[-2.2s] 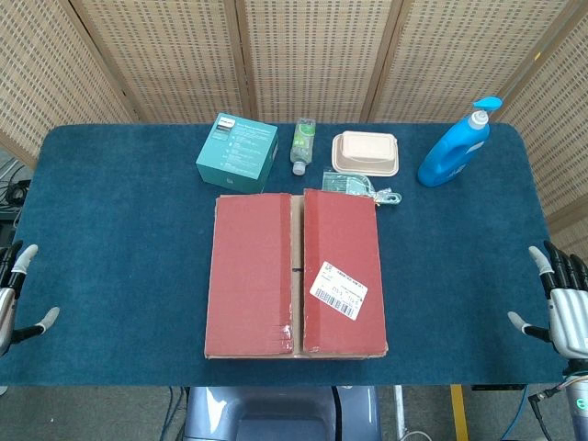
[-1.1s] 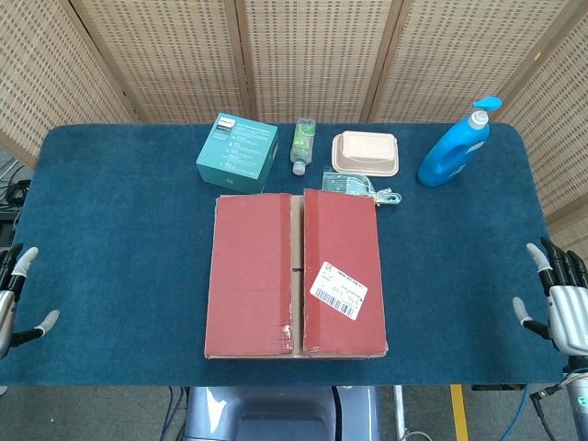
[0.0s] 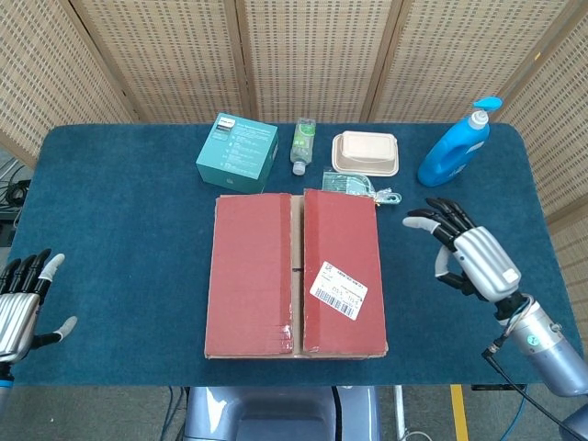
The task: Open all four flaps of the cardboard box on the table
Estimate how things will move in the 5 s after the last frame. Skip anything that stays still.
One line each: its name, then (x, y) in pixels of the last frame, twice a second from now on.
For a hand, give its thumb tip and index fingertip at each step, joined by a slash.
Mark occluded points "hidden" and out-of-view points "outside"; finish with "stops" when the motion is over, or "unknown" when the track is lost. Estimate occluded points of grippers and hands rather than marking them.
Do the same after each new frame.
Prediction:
cardboard box with red flaps: (296, 277) (296, 277) (296, 277) (296, 277) (296, 277) (296, 277) (296, 277) (296, 276) (296, 276) (296, 276) (311, 274)
right robot hand: (445, 249)/(404, 221) (388, 252)/(346, 239) (354, 268)/(314, 257) (336, 272)/(300, 264) (323, 272)/(291, 266) (313, 273)/(283, 266) (316, 270)/(293, 266) (321, 266)/(297, 264) (336, 259)/(310, 252) (366, 246)/(338, 237) (407, 235)/(378, 225)

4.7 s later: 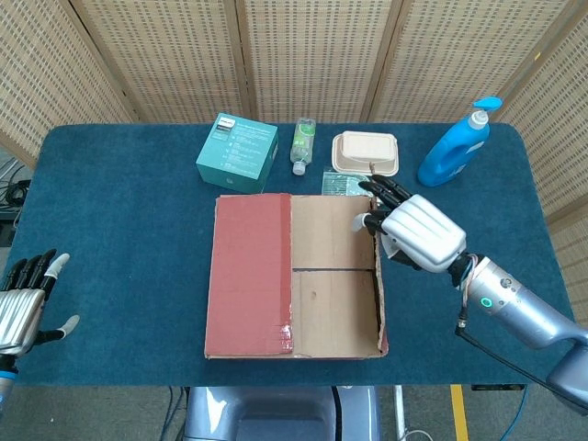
cardboard box with red flaps: (296, 276) (323, 273) (318, 277) (314, 278) stops
left robot hand: (78, 318)/(68, 255) (80, 318)/(71, 255) (96, 311)/(96, 246) (128, 287)/(149, 239) (180, 272)/(221, 242) (242, 281)/(289, 262) (282, 287)/(315, 281) (285, 285)/(308, 285) (281, 281)/(297, 286) (269, 274)/(285, 278) (241, 262)/(260, 265)
right robot hand: (383, 237)/(355, 229) (428, 233)/(399, 222) (448, 234)/(415, 218) (473, 243)/(441, 211) (494, 254)/(467, 213) (505, 261)/(482, 218) (513, 261)/(490, 217) (517, 260)/(494, 217) (517, 257)/(495, 215) (517, 255)/(494, 211) (519, 253)/(496, 210)

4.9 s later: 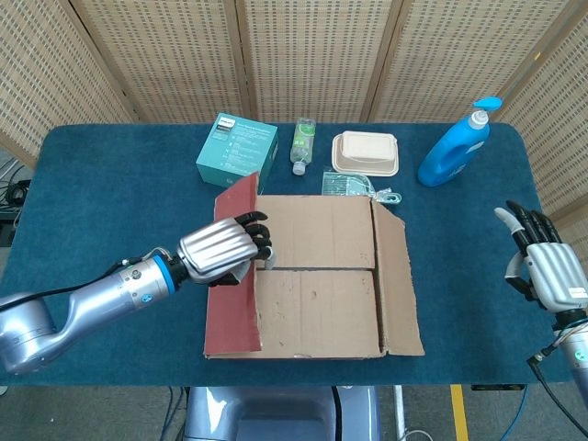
cardboard box with red flaps: (312, 276) (312, 276) (283, 273) (286, 276) stops
left robot hand: (249, 264)/(268, 267) (207, 257)/(229, 258) (154, 259)/(179, 255) (160, 263)/(185, 237) (180, 264)/(207, 216) (220, 266)/(246, 206) (243, 270)/(267, 211) (249, 272)/(272, 213) (247, 267)/(268, 204) (238, 248)/(259, 176) (234, 210)/(247, 135)

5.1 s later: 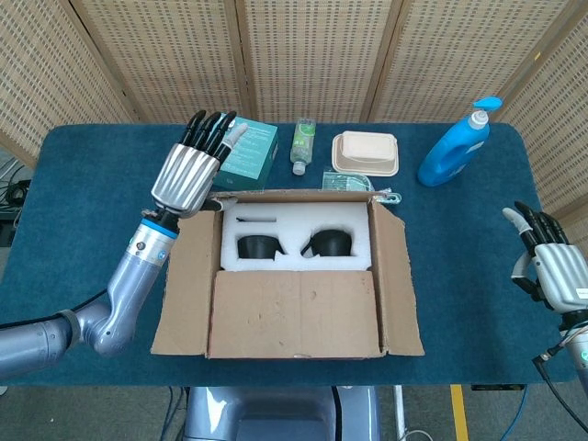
cardboard box with red flaps: (288, 277) (290, 254) (288, 263) (288, 266) stops
left robot hand: (235, 200)/(246, 126) (230, 165)/(243, 96) (243, 172)/(243, 119) (225, 208)/(230, 198) (232, 247)/(237, 240) (245, 266)/(249, 258) (251, 283)/(253, 272) (252, 279)/(257, 269) (248, 290)/(261, 285) (241, 319)/(260, 317) (229, 351)/(252, 357)
right robot hand: (526, 255)/(504, 210) (528, 255)/(506, 211) (528, 255)/(506, 211) (525, 257)/(502, 213) (526, 259)/(503, 216) (532, 260)/(510, 216) (537, 261)/(515, 216) (538, 259)/(516, 214) (533, 258)/(511, 214) stops

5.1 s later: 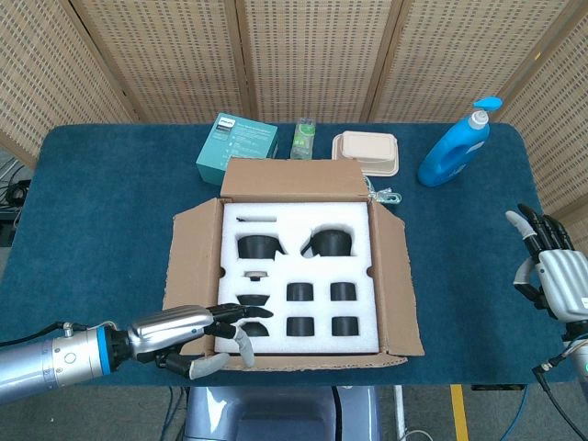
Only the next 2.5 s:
cardboard box with red flaps: (289, 269) (290, 287) (290, 286) (290, 291) stops
left robot hand: (227, 357)/(250, 365) (225, 382)/(244, 390) (226, 373)/(243, 374) (194, 327)/(221, 297) (127, 287)/(141, 249) (76, 289)/(80, 251)
right robot hand: (530, 258)/(508, 214) (532, 259)/(510, 214) (538, 261)/(516, 215) (543, 261)/(523, 215) (546, 265)/(527, 220) (548, 272)/(530, 229)

